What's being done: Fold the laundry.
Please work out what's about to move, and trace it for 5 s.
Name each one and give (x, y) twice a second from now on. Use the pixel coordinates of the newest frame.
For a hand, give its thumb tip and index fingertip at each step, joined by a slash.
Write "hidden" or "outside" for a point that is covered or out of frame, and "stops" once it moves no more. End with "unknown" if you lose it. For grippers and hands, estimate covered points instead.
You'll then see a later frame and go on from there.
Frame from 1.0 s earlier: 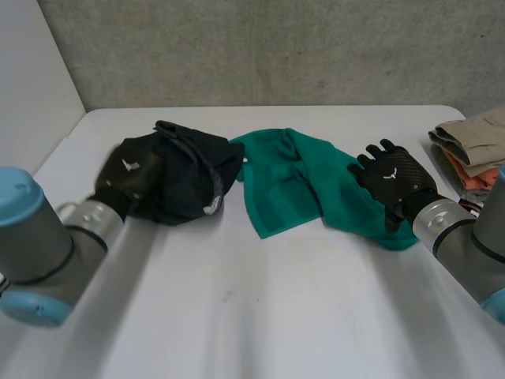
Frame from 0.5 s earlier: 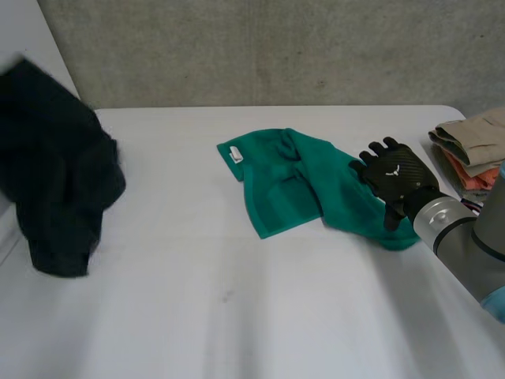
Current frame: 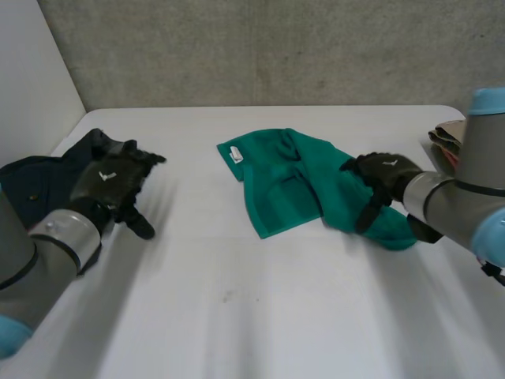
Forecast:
green towel: (312, 186) (301, 177) (267, 162) (254, 172) (238, 141) (280, 209) (272, 223) (264, 237) (264, 219) (265, 208) (266, 203)
left robot hand in black glove: (150, 235)/(164, 159) (172, 230)/(180, 149) (226, 221)/(227, 152) (155, 155)/(151, 122) (166, 92)/(167, 69) (216, 235)/(226, 207) (206, 236)/(238, 201) (195, 237)/(251, 195) (197, 180)/(220, 157) (182, 173)/(196, 147) (157, 197)/(177, 155)
right robot hand in black glove: (360, 230)/(342, 168) (347, 158)/(339, 137) (249, 82)/(237, 60) (347, 128)/(332, 106) (328, 90)/(316, 67) (335, 208)/(321, 184) (356, 231)/(330, 187) (377, 253)/(339, 189) (366, 211)/(343, 180) (369, 195)/(350, 169) (381, 198)/(359, 155)

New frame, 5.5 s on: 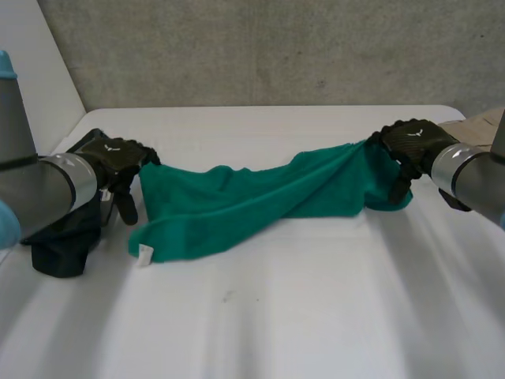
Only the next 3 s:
green towel: (267, 197) (270, 202) (272, 202) (266, 174) (260, 147) (276, 125) (267, 69)
left robot hand in black glove: (132, 222)/(159, 163) (153, 267)/(172, 211) (142, 241)/(152, 218) (104, 191)/(110, 169) (65, 142)/(69, 120) (103, 65)/(109, 52) (110, 107)/(114, 92)
right robot hand in black glove: (394, 201)/(368, 142) (395, 241)/(362, 186) (429, 221)/(399, 167) (461, 169)/(437, 131) (492, 117)/(475, 95) (458, 49)/(447, 30) (424, 93)/(415, 73)

